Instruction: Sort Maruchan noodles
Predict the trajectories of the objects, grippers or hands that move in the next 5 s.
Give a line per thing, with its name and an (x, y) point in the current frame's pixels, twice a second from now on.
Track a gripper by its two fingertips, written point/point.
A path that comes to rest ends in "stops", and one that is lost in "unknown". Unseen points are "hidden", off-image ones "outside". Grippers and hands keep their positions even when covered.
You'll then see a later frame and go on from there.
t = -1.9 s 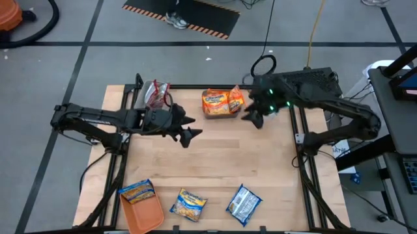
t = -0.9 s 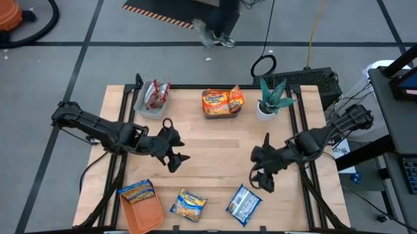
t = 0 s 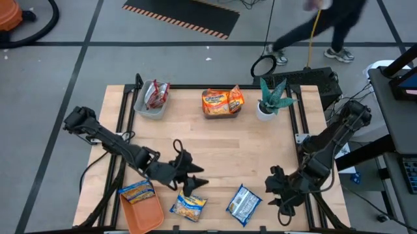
blue Maruchan noodle packet: (244, 205) (244, 205) (244, 205) (242, 205) (241, 206) (239, 206) (239, 187) (237, 173) (234, 154) (233, 141) (234, 136)
robot's left gripper: (204, 169)/(209, 180) (205, 179)/(209, 192) (202, 178)/(207, 190) (200, 177)/(206, 189) (198, 175)/(204, 188) (198, 172)/(205, 184) (203, 165)/(210, 175) (210, 155)/(216, 167) (213, 145)/(220, 158) (220, 126)/(226, 140) (224, 128)/(227, 142)
robot's right gripper: (269, 204)/(267, 193) (264, 204)/(262, 194) (264, 201)/(261, 192) (257, 207)/(255, 198) (256, 204)/(255, 203) (255, 205)/(255, 205) (251, 190)/(251, 190) (249, 173)/(249, 173) (246, 154)/(246, 154) (243, 140)/(243, 140) (241, 135)/(241, 135)

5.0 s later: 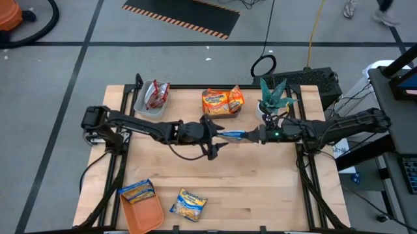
blue Maruchan noodle packet: (234, 136) (234, 140) (235, 141) (236, 141) (224, 150) (199, 170) (173, 190) (151, 195) (140, 197) stops
robot's left gripper: (224, 128)/(228, 143) (230, 137)/(233, 151) (232, 139)/(234, 147) (233, 140)/(235, 145) (231, 144)/(233, 149) (205, 153)/(207, 158) (171, 188)/(172, 194) (143, 202)/(144, 208) (134, 202)/(136, 208) (137, 200)/(141, 206) (130, 191)/(137, 202)
robot's right gripper: (241, 135)/(241, 135) (238, 140)/(238, 140) (238, 140)/(238, 140) (238, 135)/(238, 135) (242, 124)/(243, 124) (252, 131)/(250, 130) (250, 128)/(249, 127) (248, 120)/(248, 120) (248, 118)/(248, 118) (245, 119)/(244, 120) (236, 125)/(236, 126)

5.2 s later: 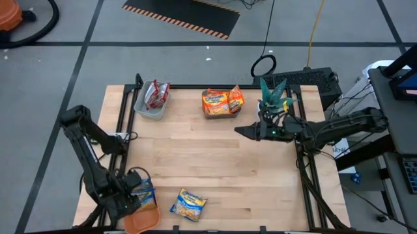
robot's left gripper: (129, 187)/(136, 199) (134, 179)/(142, 190) (145, 187)/(151, 198) (159, 185)/(164, 196) (165, 193)/(170, 202) (162, 199)/(165, 210) (158, 198)/(158, 211) (160, 191)/(161, 204) (161, 189)/(163, 203) (162, 190)/(166, 201) (166, 185)/(171, 195)
robot's right gripper: (235, 128)/(235, 129) (237, 136)/(237, 137) (235, 156)/(234, 155) (233, 175)/(233, 172) (233, 183)/(233, 179) (223, 196)/(224, 190) (208, 206)/(207, 197) (204, 206)/(203, 197) (207, 206)/(205, 197) (206, 206)/(204, 200) (203, 201)/(203, 201)

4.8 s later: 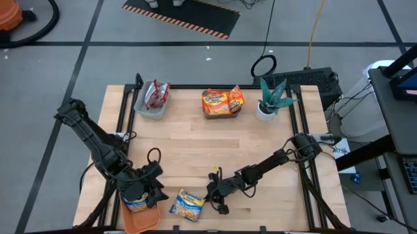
blue Maruchan noodle packet: (188, 205) (189, 203) (195, 190) (194, 174) (194, 158) (194, 158) (194, 159) (179, 170) (165, 182) (155, 190) (148, 195)
robot's left gripper: (164, 187)/(169, 198) (169, 187)/(175, 197) (187, 178)/(191, 190) (192, 162)/(197, 174) (188, 150)/(193, 163) (190, 148)/(194, 161) (191, 154)/(194, 161) (189, 163)/(191, 169) (173, 178)/(174, 183) (147, 195)/(148, 200) (136, 203)/(136, 209)
robot's right gripper: (204, 201)/(204, 201) (203, 199)/(203, 199) (201, 186)/(201, 186) (198, 165)/(198, 165) (199, 154)/(199, 154) (198, 153)/(198, 153) (196, 155)/(196, 155) (199, 153)/(201, 151) (210, 154)/(212, 149) (222, 180)/(222, 175) (227, 191)/(227, 187)

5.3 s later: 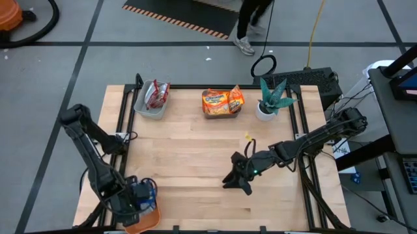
blue Maruchan noodle packet: (145, 198) (143, 205) (141, 211) stops
robot's left gripper: (141, 203)/(141, 209) (138, 204)/(138, 214) (137, 188)/(136, 202) (147, 153)/(145, 162) (152, 133)/(153, 138) (158, 129)/(158, 131) (161, 132)/(161, 132) (163, 134)/(163, 134) (165, 137)/(165, 137) (166, 132)/(166, 132) (166, 129)/(166, 130)
robot's right gripper: (224, 187)/(223, 183) (218, 176)/(218, 173) (214, 162)/(215, 159) (212, 155)/(212, 153) (213, 138)/(213, 138) (224, 127)/(224, 127) (227, 125)/(227, 125) (227, 120)/(227, 120) (242, 122)/(242, 122) (253, 125)/(253, 125) (259, 127)/(259, 127)

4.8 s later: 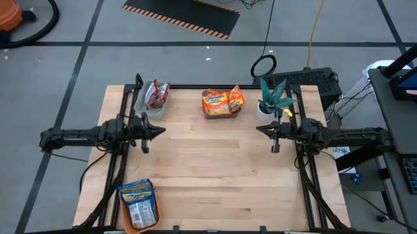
robot's right gripper: (256, 128)/(256, 128) (264, 125)/(264, 125) (262, 131)/(262, 131) (264, 127)/(264, 127) (262, 132)/(262, 132) stops

